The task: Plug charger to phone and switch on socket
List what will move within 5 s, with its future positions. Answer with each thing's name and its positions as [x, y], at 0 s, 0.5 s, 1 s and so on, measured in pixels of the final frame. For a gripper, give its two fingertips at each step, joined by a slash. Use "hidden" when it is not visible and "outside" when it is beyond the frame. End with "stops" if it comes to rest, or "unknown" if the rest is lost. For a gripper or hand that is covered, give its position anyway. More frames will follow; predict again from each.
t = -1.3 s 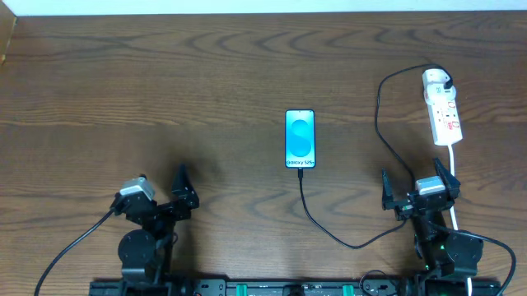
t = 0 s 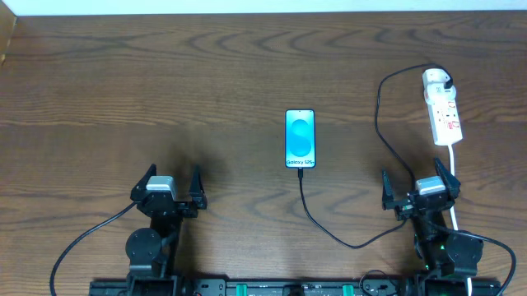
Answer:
robot's right gripper: [386, 170]/[432, 159] [386, 170]/[432, 159] [386, 170]/[432, 159] [386, 170]/[432, 159] [387, 169]/[434, 159] [403, 163]/[448, 165] stops

